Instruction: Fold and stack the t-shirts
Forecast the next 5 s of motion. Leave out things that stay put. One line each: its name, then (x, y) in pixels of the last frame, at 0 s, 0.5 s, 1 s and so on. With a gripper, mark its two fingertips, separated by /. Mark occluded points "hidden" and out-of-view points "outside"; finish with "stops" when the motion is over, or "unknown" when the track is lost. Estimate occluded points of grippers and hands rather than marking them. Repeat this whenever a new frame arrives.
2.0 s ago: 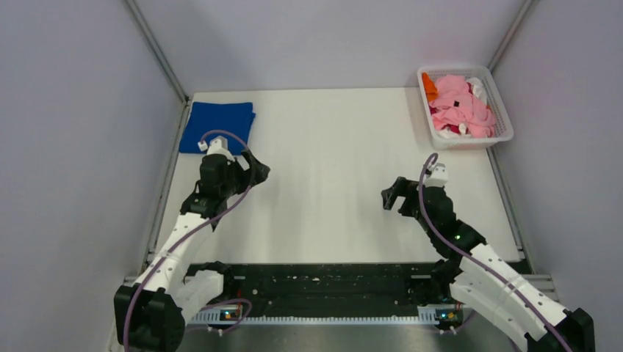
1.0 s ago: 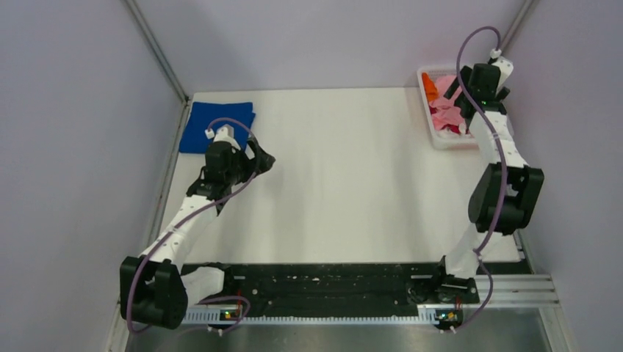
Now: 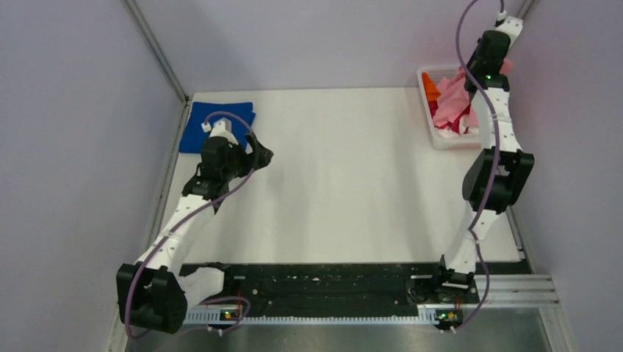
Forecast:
pink t-shirt: (466, 98) (414, 104) (358, 110) (324, 136) (335, 185) (335, 185) (335, 185) (336, 187) (336, 187) (332, 177) (338, 154)
robot's left gripper: (249, 162)/(271, 152) (245, 159)/(267, 149) (242, 164)/(263, 152) (237, 174)/(258, 160) (266, 197)/(289, 187) (278, 235)/(295, 232) (289, 231)/(294, 229) (290, 225)/(290, 225) (284, 216)/(284, 216) (271, 179)/(271, 179) (237, 137)/(237, 137)
robot's right gripper: (481, 61)/(482, 61) (500, 4)/(501, 4) (385, 27)/(386, 26) (344, 84)/(346, 84) (398, 168)/(423, 179) (352, 146)/(378, 143) (330, 141)/(353, 133) (333, 140)/(347, 134) (339, 143)/(345, 141) (358, 122)/(358, 122) (423, 80)/(424, 80)

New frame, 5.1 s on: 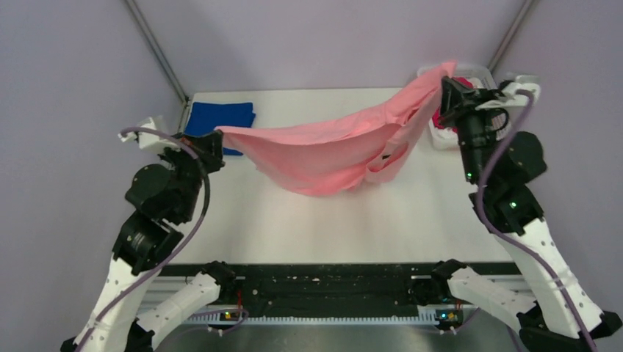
pink t-shirt: (342, 146) (369, 165) (349, 192) (344, 192) (341, 189) stops
robot's left gripper: (220, 129)/(220, 129) (168, 121)/(168, 121) (181, 109)/(181, 109) (239, 127)/(239, 127) (246, 119)/(264, 109) (247, 124)/(268, 112) (267, 158)/(289, 147) (265, 160)/(287, 150) (262, 163)/(284, 153) (261, 163)/(284, 152) (259, 159)/(281, 148)
robot's right gripper: (447, 76)/(447, 76) (547, 85)/(548, 85) (504, 83)/(505, 83) (412, 101)/(412, 101) (385, 98)/(395, 98) (375, 106)/(400, 109) (360, 129)/(382, 136) (356, 121)/(376, 129) (346, 94)/(364, 101) (361, 106)/(383, 110) (361, 113)/(384, 117)

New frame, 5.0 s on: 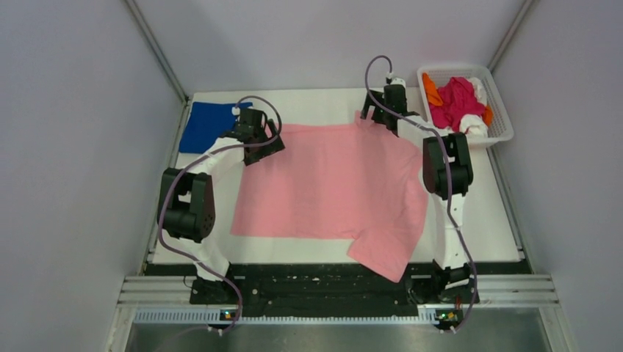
pink t-shirt: (338, 186) (338, 186) (338, 186) (338, 184) (341, 178) (343, 172) stops
robot's left gripper: (259, 159)/(282, 149) (257, 155)/(279, 144) (258, 156)/(280, 145) (264, 156)/(286, 145) (266, 150)/(286, 139) (269, 142)/(289, 130) (239, 186)/(262, 171) (234, 226)/(248, 215) (239, 227)/(247, 220) (245, 221)/(245, 221) (244, 219)/(244, 219)
robot's right gripper: (362, 113)/(384, 118) (354, 104)/(376, 107) (373, 114)/(398, 117) (378, 134)/(403, 137) (381, 124)/(404, 129) (379, 116)/(402, 122) (385, 130)/(412, 137) (398, 166)/(424, 177) (399, 168)/(426, 179) (401, 172)/(427, 183) (383, 225)/(413, 229)

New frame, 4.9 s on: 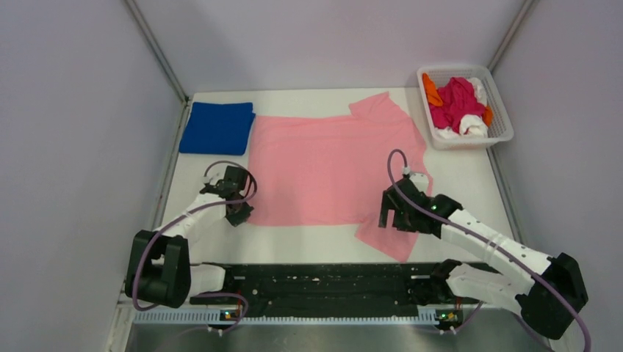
pink t-shirt: (343, 172) (343, 172) (342, 174) (341, 180) (340, 176) (339, 166) (338, 162) stops
robot's left gripper: (244, 219)/(244, 219) (244, 217)/(244, 217) (242, 219)/(242, 219) (241, 232)/(241, 232) (248, 213)/(248, 213) (241, 197)/(241, 197) (240, 189)/(240, 189) (239, 190)/(243, 185) (228, 182)/(247, 163) (232, 189)/(252, 171) (231, 186)/(251, 168)
robot's right gripper: (384, 220)/(414, 224) (388, 253)/(409, 257) (392, 255)/(392, 255) (395, 262)/(396, 262) (387, 220)/(387, 221) (397, 185)/(397, 185) (396, 167)/(397, 167) (386, 151)/(389, 151) (372, 154)/(394, 159) (355, 165)/(376, 170) (337, 134)/(357, 139)

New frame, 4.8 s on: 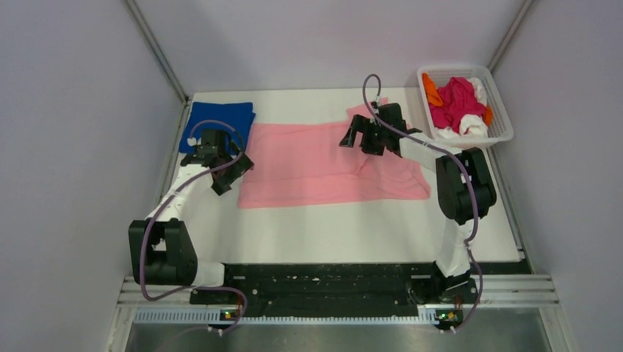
pink t-shirt: (338, 159) (338, 159) (338, 162) (337, 194) (337, 203) stops
robot's left gripper: (231, 187)/(251, 169) (246, 181)/(265, 164) (265, 189)/(284, 173) (258, 220)/(277, 204) (250, 237)/(270, 219) (236, 181)/(257, 165) (238, 159)/(252, 150) (242, 159)/(251, 153) (246, 159)/(250, 157) (249, 160)/(250, 160) (249, 164)/(249, 164)
robot's right gripper: (340, 145)/(360, 150) (352, 152)/(375, 157) (361, 178)/(384, 184) (368, 213)/(392, 221) (373, 222)/(397, 231) (377, 164)/(402, 174) (378, 165)/(403, 174) (377, 165)/(402, 173) (378, 165)/(403, 173) (378, 148)/(403, 156) (365, 126)/(386, 128)

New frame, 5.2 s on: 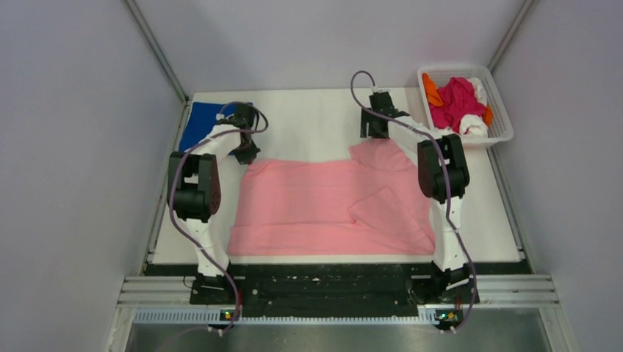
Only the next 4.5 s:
pink t-shirt: (337, 204) (337, 204) (337, 205) (335, 210) (333, 217) stops
robot's left gripper: (250, 163)/(250, 163) (252, 161)/(252, 161) (252, 163)/(252, 163) (252, 175)/(252, 175) (243, 188)/(243, 188) (239, 200)/(239, 200) (235, 186)/(235, 186) (225, 218)/(235, 211) (236, 204)/(257, 188) (256, 219)/(278, 207)
robot's right gripper: (366, 134)/(385, 135) (372, 136)/(380, 136) (377, 139)/(377, 139) (385, 152)/(385, 152) (393, 176)/(393, 176) (400, 194)/(401, 194) (401, 196)/(402, 196) (391, 231)/(403, 233) (373, 219)/(399, 224) (368, 220)/(393, 229)

